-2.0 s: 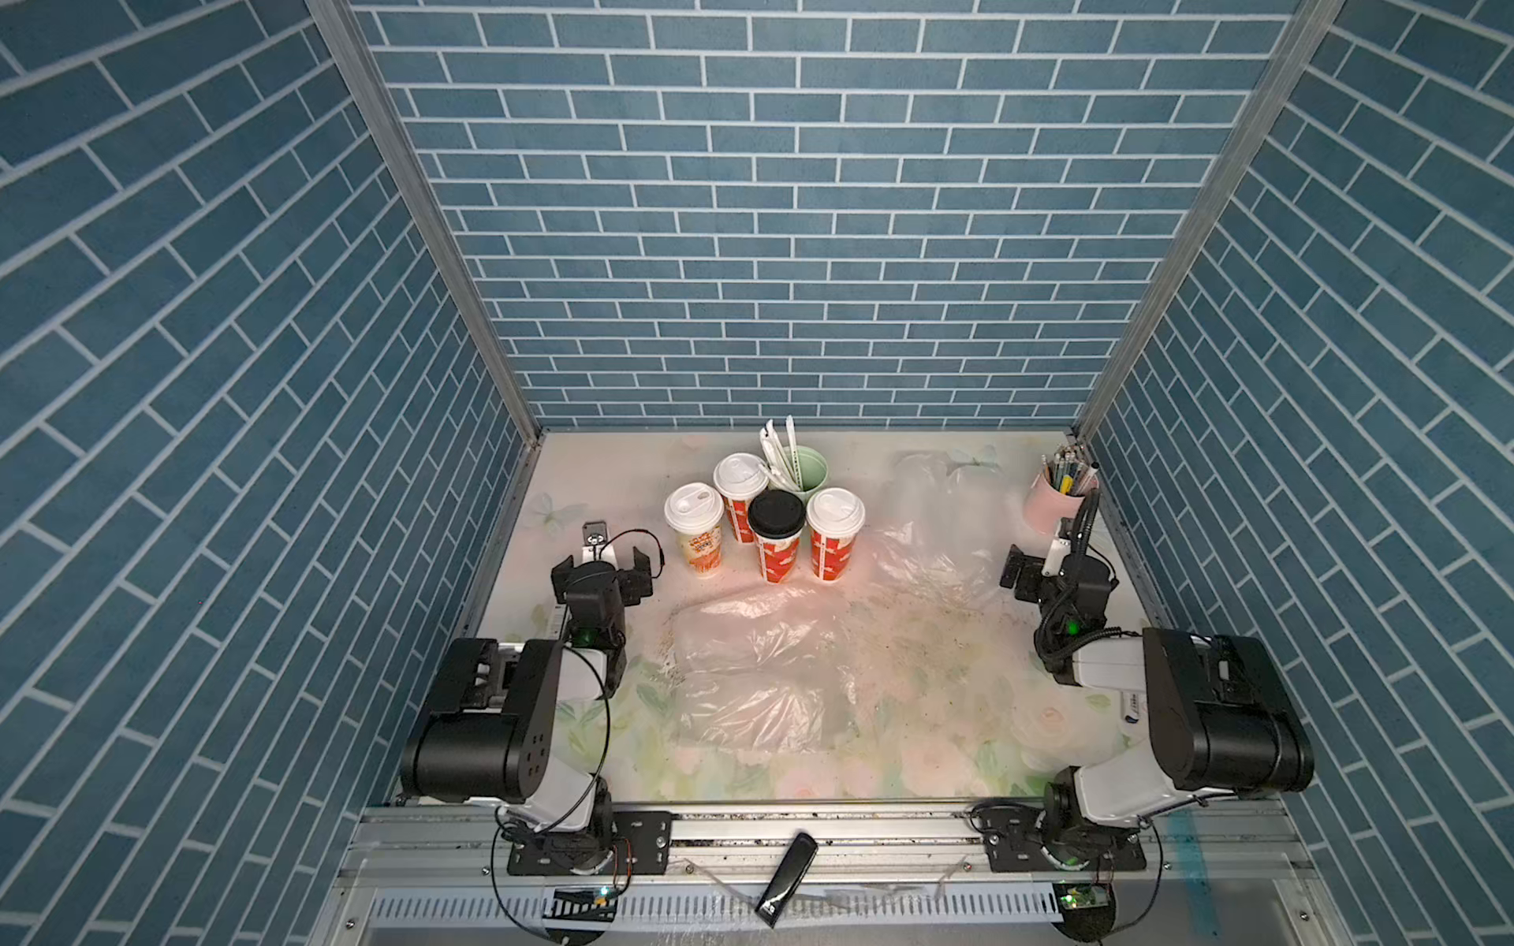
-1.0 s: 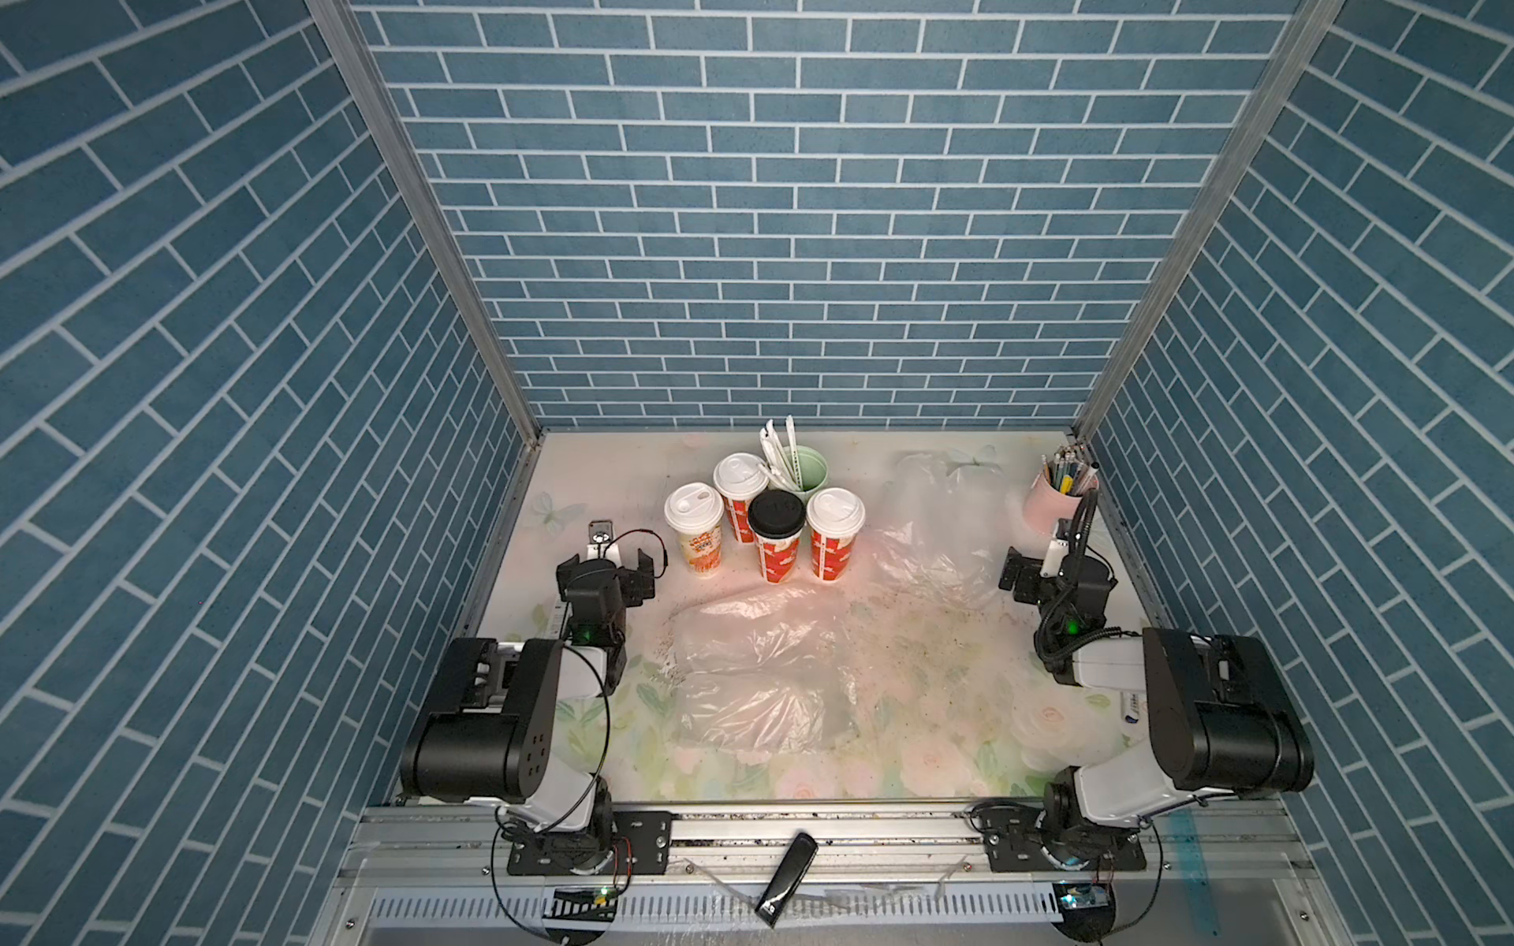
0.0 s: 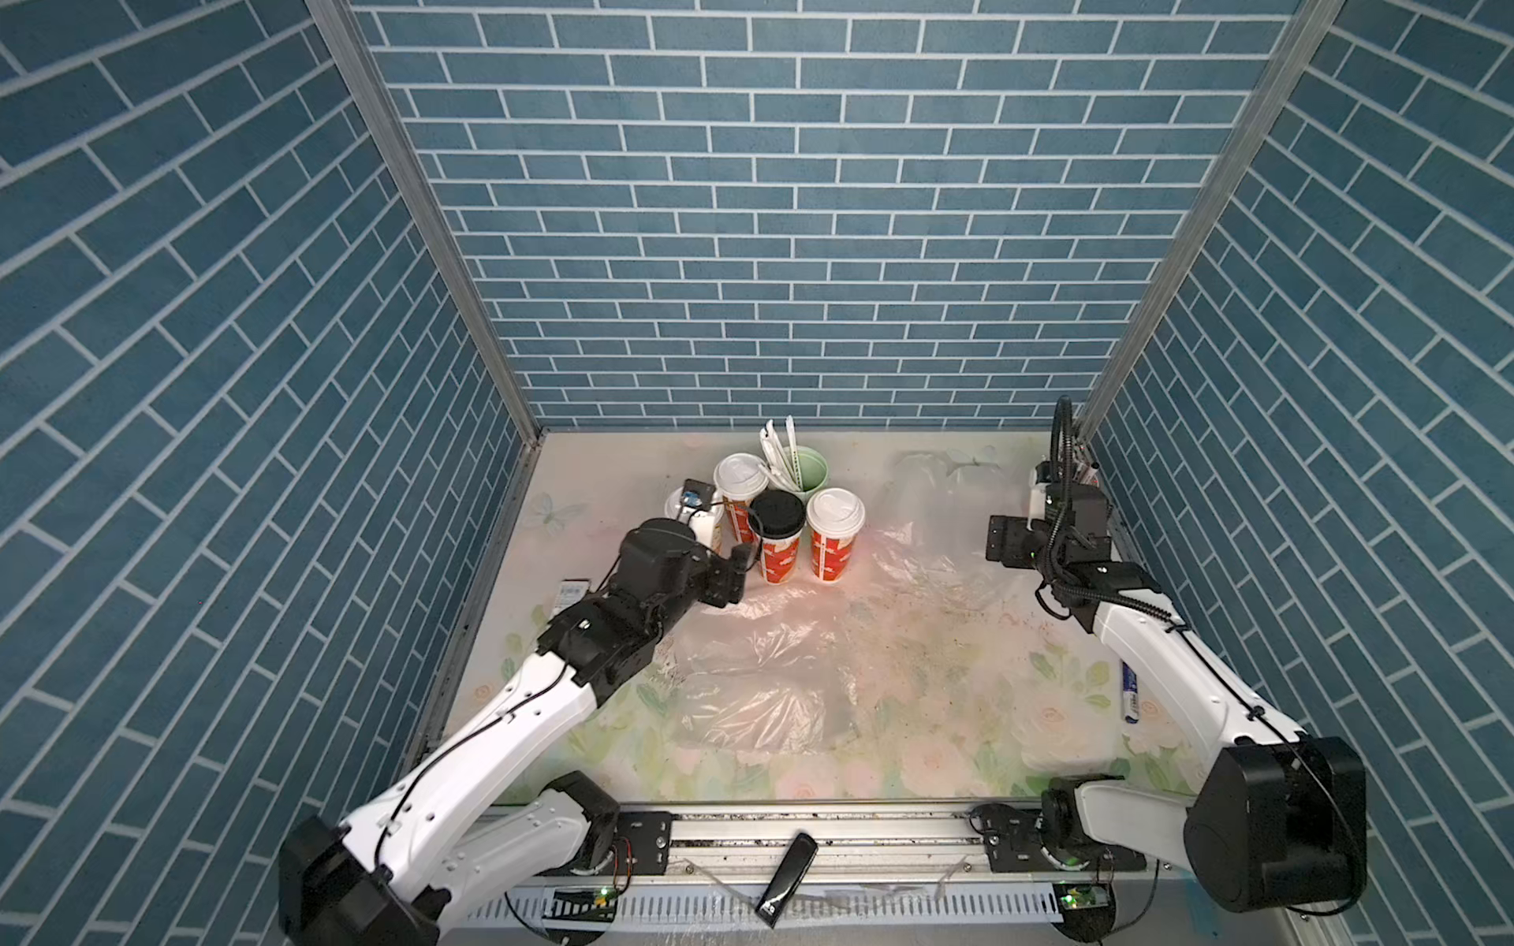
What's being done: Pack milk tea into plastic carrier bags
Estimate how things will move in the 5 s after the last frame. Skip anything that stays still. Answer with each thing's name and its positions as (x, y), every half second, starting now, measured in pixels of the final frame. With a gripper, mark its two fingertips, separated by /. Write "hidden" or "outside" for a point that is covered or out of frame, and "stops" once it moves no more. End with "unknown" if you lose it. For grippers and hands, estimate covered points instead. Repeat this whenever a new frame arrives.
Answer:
clear plastic carrier bag: (759, 672) (766, 674) (789, 682) (809, 694) (824, 701) (844, 707) (863, 705) (874, 699) (865, 704) (844, 697) (826, 680)
robot's left gripper: (698, 531)/(748, 546) (803, 607)/(849, 624) (832, 644)/(877, 660) (857, 648)/(896, 661) (867, 640)/(903, 653) (890, 637)/(928, 645) (902, 641)/(933, 644) (921, 627)/(923, 627) (912, 623)/(913, 624) stops
robot's right gripper: (993, 525)/(1051, 530) (1012, 539)/(1073, 550) (1023, 561)/(1087, 573) (1022, 572)/(1086, 584) (996, 582)/(1052, 592) (991, 596)/(1045, 605) (992, 598)/(1047, 608) (986, 604)/(1037, 615) (953, 632)/(993, 644) (922, 660)/(952, 673) (905, 671)/(936, 685)

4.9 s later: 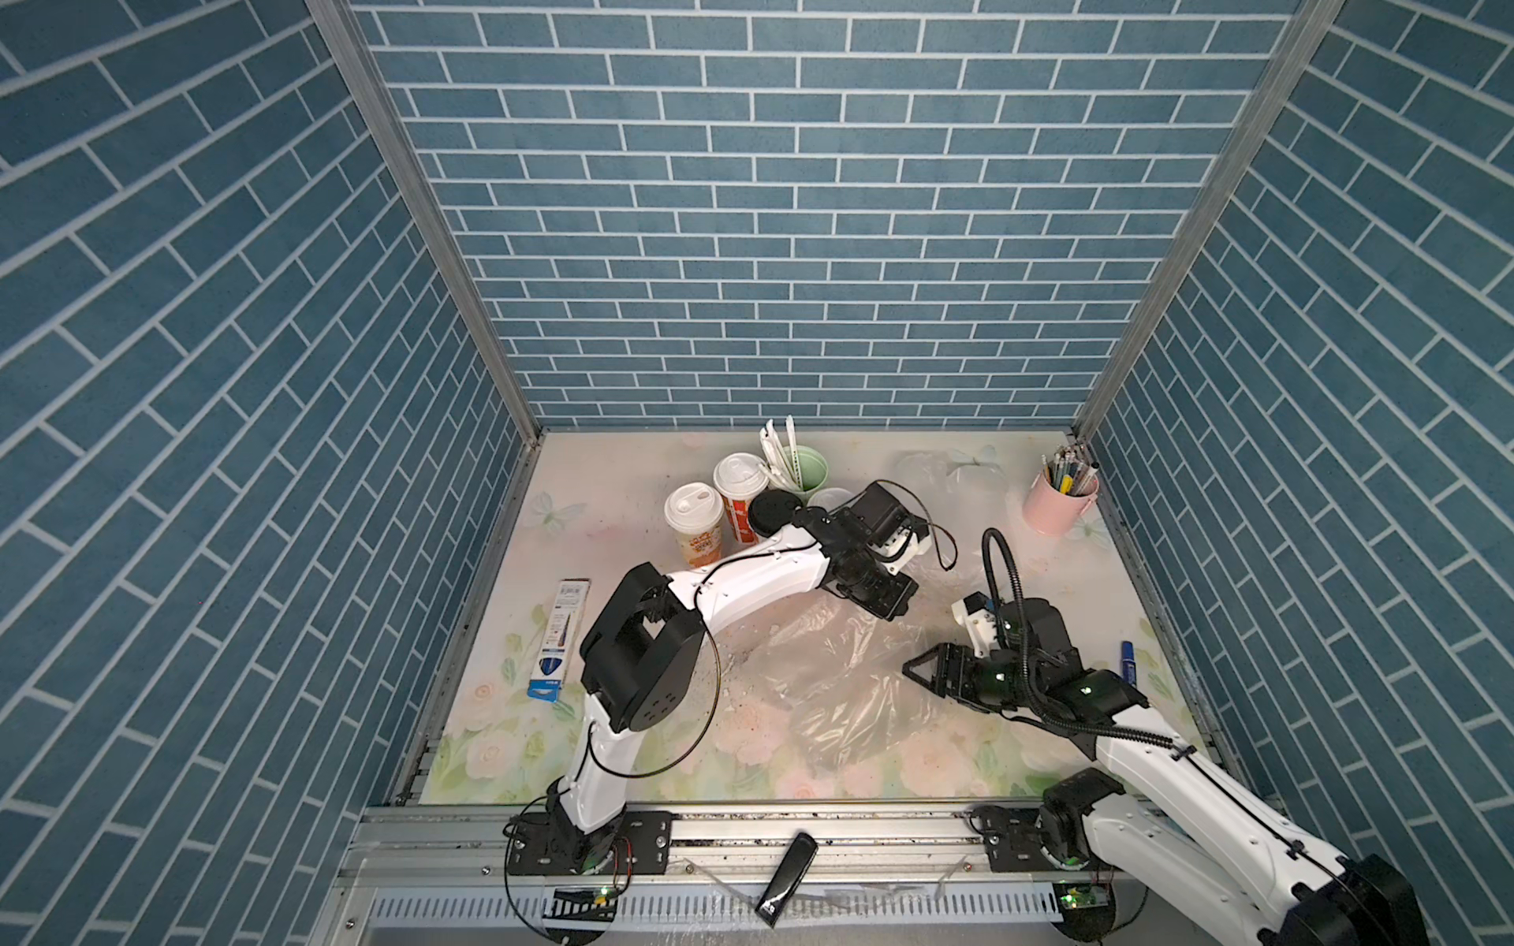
clear plastic carrier bag: (828, 679) (820, 685) (813, 686) (800, 686) (790, 682) (784, 681) (785, 675) (785, 670) (766, 662) (751, 661) (727, 667)
robot's left gripper: (904, 610)/(905, 610) (898, 629)/(899, 629) (896, 628)/(897, 628) (879, 614)/(894, 621) (871, 614)/(897, 622) (868, 614)/(895, 616) (887, 615)/(904, 615) (893, 615)/(894, 615) (860, 601)/(861, 601) (815, 600)/(816, 600) (761, 614)/(761, 614)
robot's right gripper: (905, 668)/(931, 681) (900, 659)/(935, 668) (882, 655)/(906, 657) (874, 659)/(875, 659) (867, 654)/(869, 654) (868, 649)/(870, 649) (866, 645)/(868, 645) (856, 644)/(884, 642) (882, 639)/(916, 636) (835, 545)/(871, 539) (755, 496)/(792, 481)

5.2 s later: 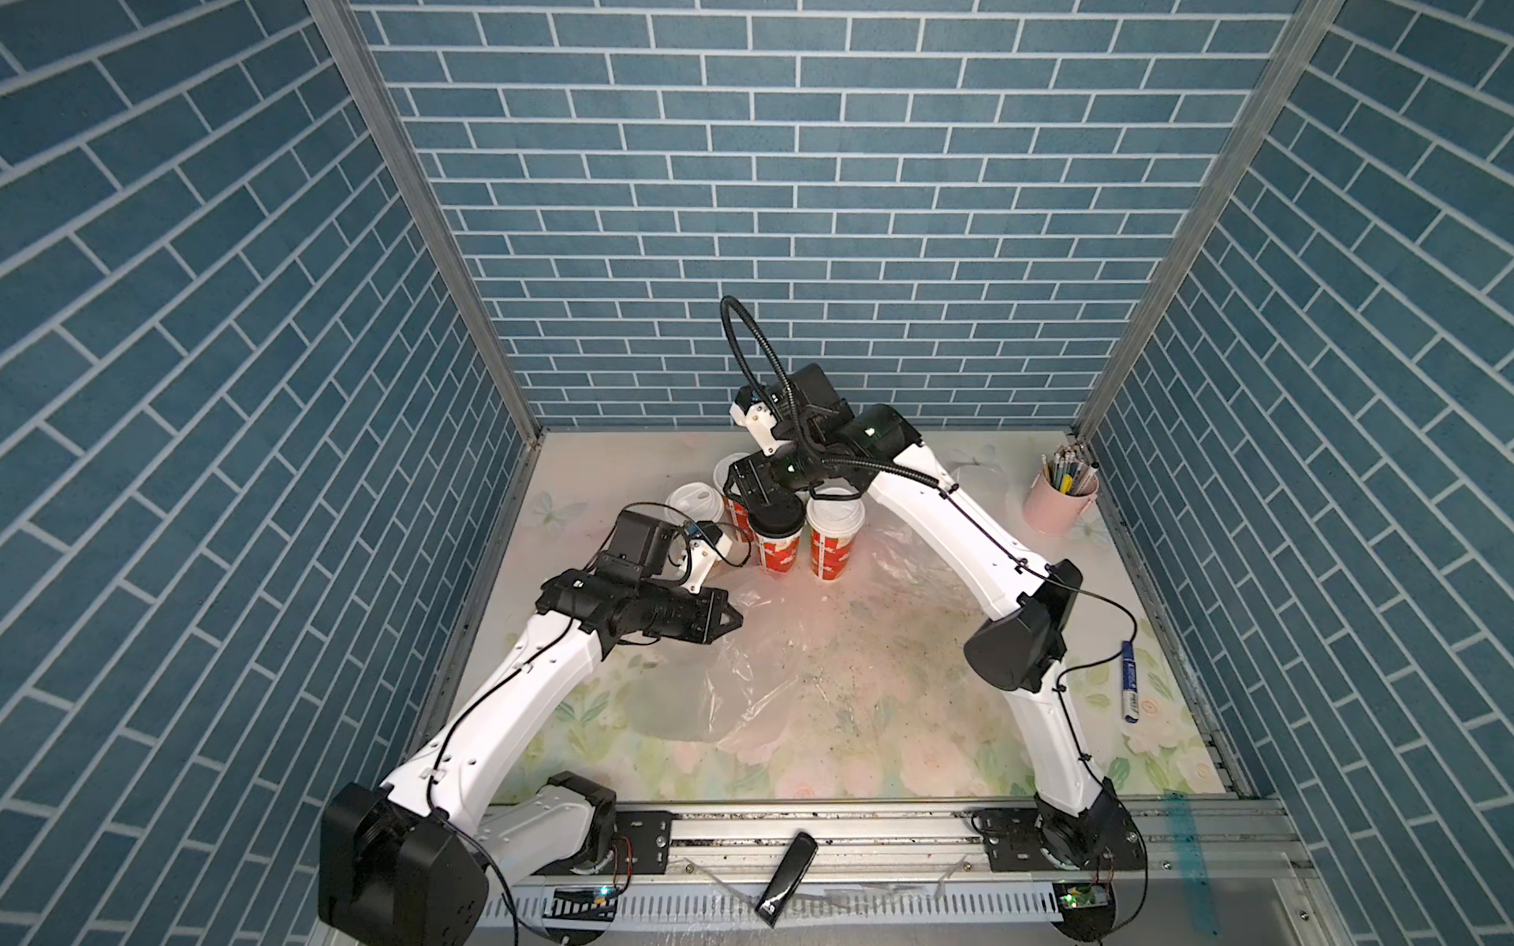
clear plastic carrier bag: (714, 672) (692, 673) (683, 679) (674, 685) stops
robot's left gripper: (741, 622)/(742, 622) (705, 630)/(706, 630) (695, 639)/(696, 639) stops
robot's right gripper: (726, 493)/(765, 474) (690, 507)/(731, 481) (672, 504)/(712, 476) (662, 509)/(702, 477) stops

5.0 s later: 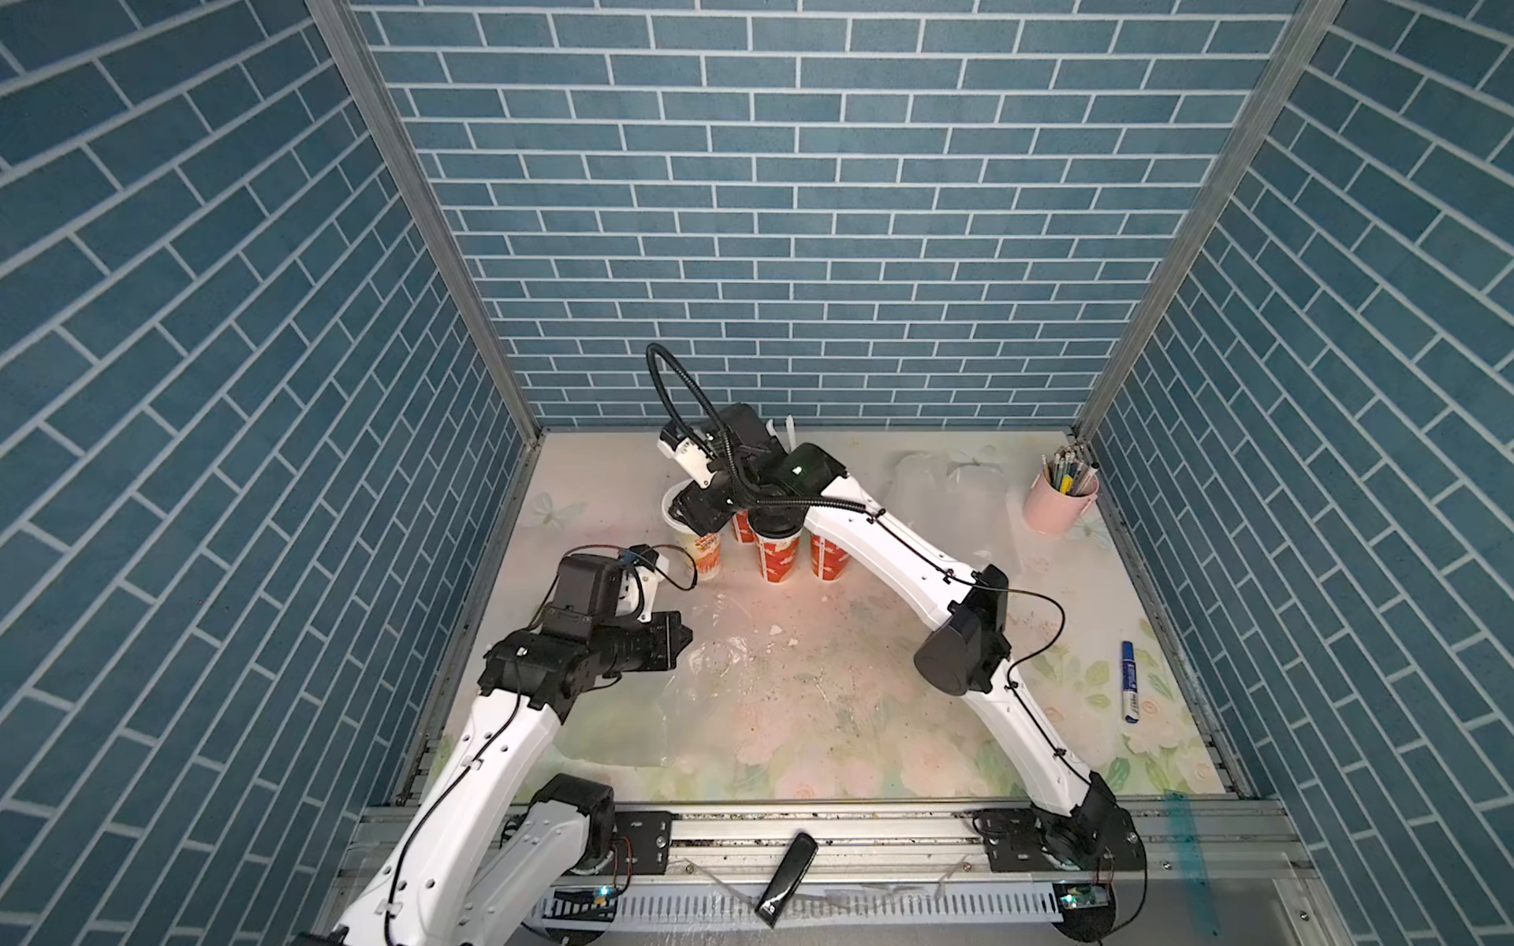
clear plastic carrier bag: (672, 686) (672, 686) (672, 678) (676, 667) (685, 651) (695, 635) (704, 620) (711, 606) (715, 596) (718, 585) (713, 579)
orange milk tea cup with white lid: (696, 530) (696, 511) (719, 491) (752, 499) (773, 514) (767, 527) (761, 541) (759, 553) (761, 564) (755, 567) (742, 566)
robot's left gripper: (691, 636)/(692, 636) (691, 634)/(692, 634) (695, 626)/(696, 626) (703, 611)/(704, 611) (707, 578)/(708, 578) (716, 558)/(717, 558) (707, 546)/(707, 546) (709, 539)/(710, 539) (718, 539)/(719, 539) (711, 539)/(712, 539) (700, 532)/(700, 532)
robot's right gripper: (671, 513)/(698, 486) (679, 490)/(707, 463) (705, 461)/(736, 434) (737, 466)/(768, 442) (782, 484)/(813, 463) (778, 485)/(806, 468) (770, 498)/(795, 484) (763, 514)/(788, 499) (762, 528)/(790, 513) (752, 538)/(779, 524) (740, 535)/(765, 522)

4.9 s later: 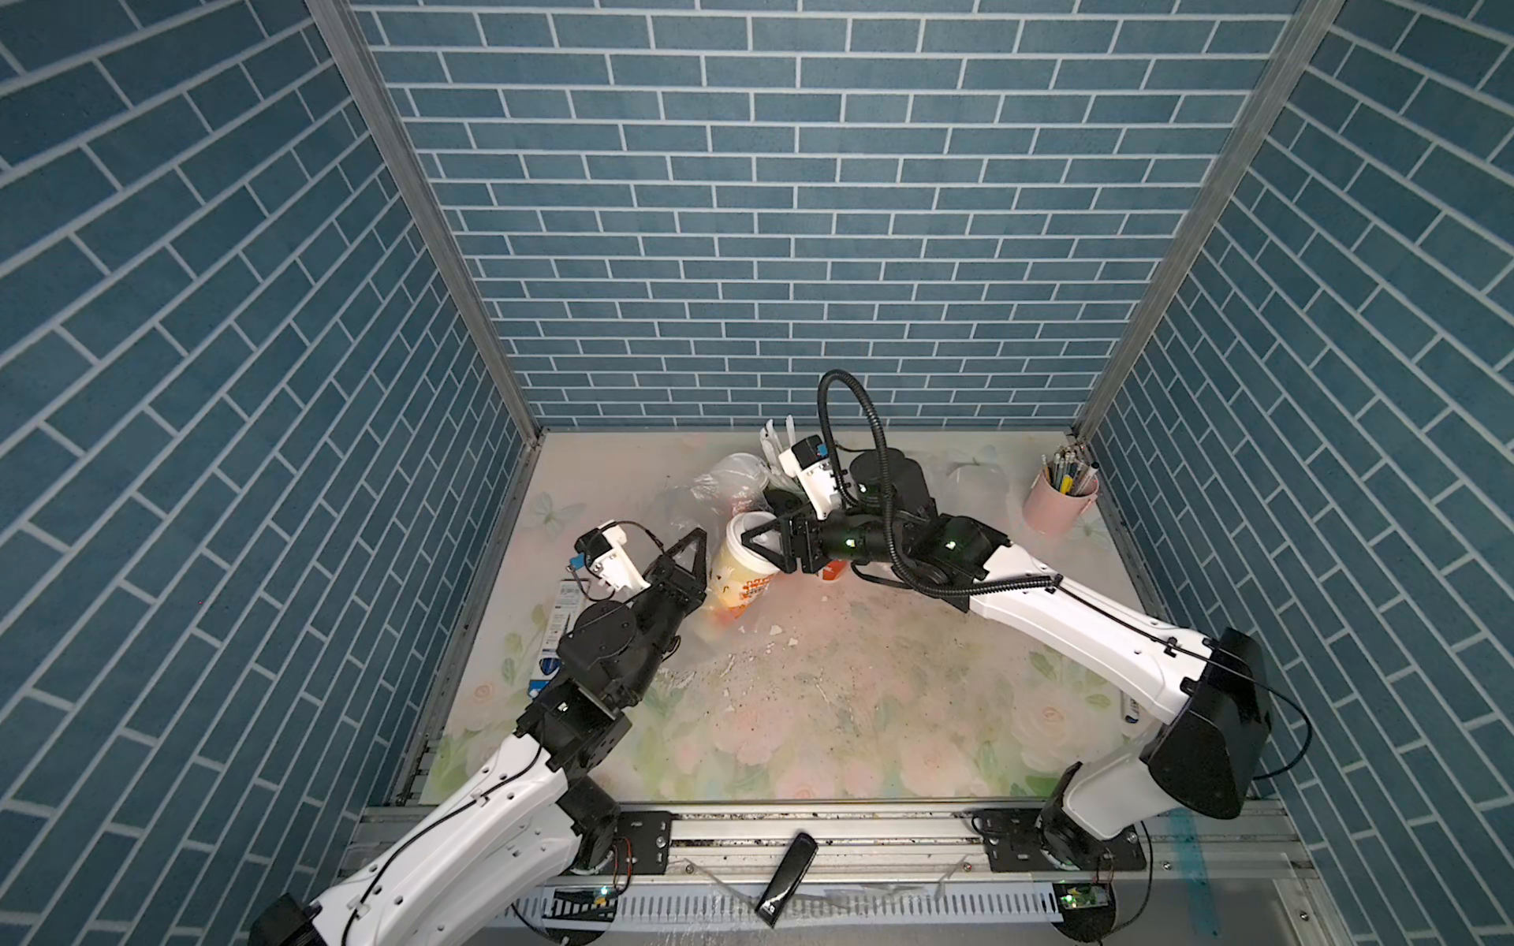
clear plastic carrier bag: (714, 579) (708, 578) (702, 576) (699, 583) (717, 610) (747, 636) (755, 646) stops
orange milk tea cup with white lid: (745, 563) (729, 577) (712, 592) (706, 618) (729, 654) (756, 673) stops
robot's left gripper: (703, 533)/(704, 532) (688, 531)/(688, 530) (678, 520)/(678, 520) (676, 515)/(676, 514) (675, 540)/(675, 540) (709, 574)/(709, 573) (716, 582)/(717, 581) (725, 590)/(725, 590) (722, 601)/(722, 601) stops
robot's right gripper: (744, 538)/(770, 525) (722, 543)/(746, 530) (705, 552)/(728, 539) (689, 571)/(714, 557) (709, 625)/(740, 599) (733, 667)/(766, 634) (732, 671)/(776, 630) (741, 658)/(789, 612) (767, 552)/(812, 520) (758, 497)/(802, 472) (735, 488)/(772, 466)

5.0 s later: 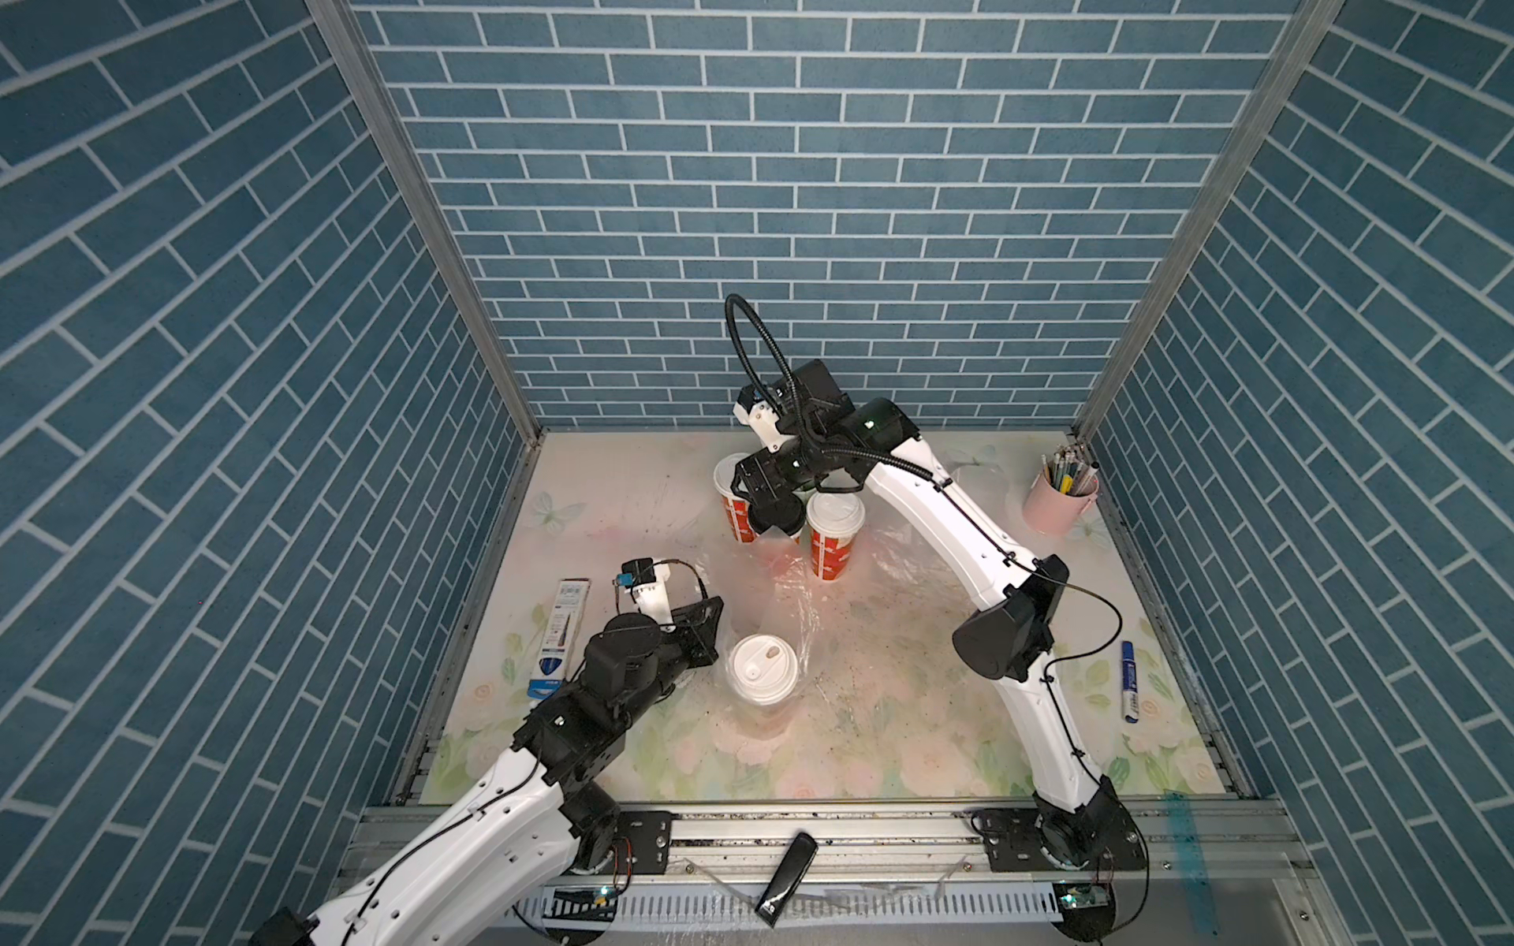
robot's right gripper: (735, 488)/(772, 466) (755, 521)/(793, 498) (758, 521)/(795, 499) (757, 521)/(794, 496) (763, 512)/(804, 482) (756, 520)/(796, 489) stops

